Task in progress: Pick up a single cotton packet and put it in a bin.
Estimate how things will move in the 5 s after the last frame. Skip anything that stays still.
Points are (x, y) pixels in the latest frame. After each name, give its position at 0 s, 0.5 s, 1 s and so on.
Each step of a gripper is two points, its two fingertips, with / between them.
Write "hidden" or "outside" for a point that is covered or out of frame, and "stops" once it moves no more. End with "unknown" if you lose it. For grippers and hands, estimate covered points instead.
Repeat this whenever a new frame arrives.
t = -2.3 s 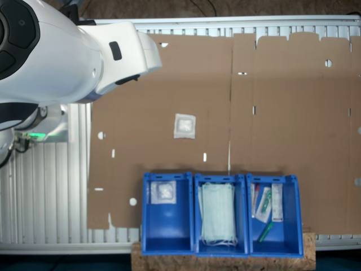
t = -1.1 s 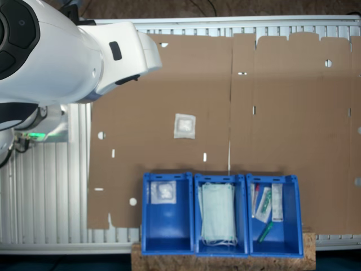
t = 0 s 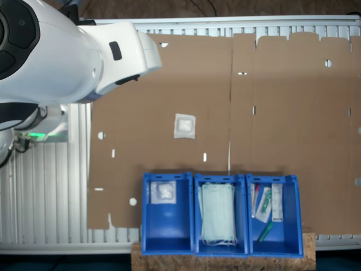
robot gripper: (117, 84)/(161, 72) (117, 84)/(161, 72) (117, 84)/(161, 72) (117, 84)/(161, 72) (118, 85)/(160, 73) (127, 92)/(167, 82) (139, 101)/(177, 92) (149, 109)/(184, 101) (153, 111)/(185, 104) (158, 113)/(189, 105) (168, 114)/(197, 106)

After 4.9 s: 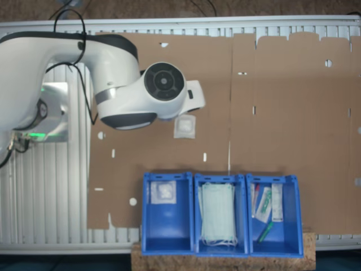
robot gripper: (166, 113)/(196, 106) (170, 114)/(199, 107) (170, 116)/(199, 109) (169, 117)/(196, 110) (170, 118)/(197, 112) (180, 120)/(206, 113) (182, 123)/(208, 116) (179, 125)/(205, 119) (174, 127)/(200, 120) stops

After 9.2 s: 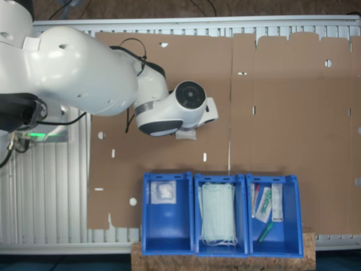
white square cotton packet: (186, 127) (186, 128) (186, 129) (186, 130) (186, 129) (183, 125) (186, 117) (183, 115) (175, 135) hidden hidden
robot gripper: (174, 128)/(199, 122) (177, 128)/(196, 123) (179, 127)/(193, 124) (181, 127)/(191, 124) (181, 127)/(191, 124) (178, 122)/(189, 119) (180, 115)/(192, 112) (176, 112)/(189, 110) (169, 132)/(182, 131) (169, 161)/(182, 161) (168, 182)/(181, 183)

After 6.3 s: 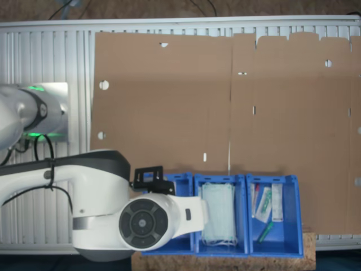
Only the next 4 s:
robot gripper: (166, 204)/(179, 203) (166, 205)/(179, 204) (165, 204)/(181, 203) (162, 203)/(185, 200) (157, 202)/(190, 198) stops

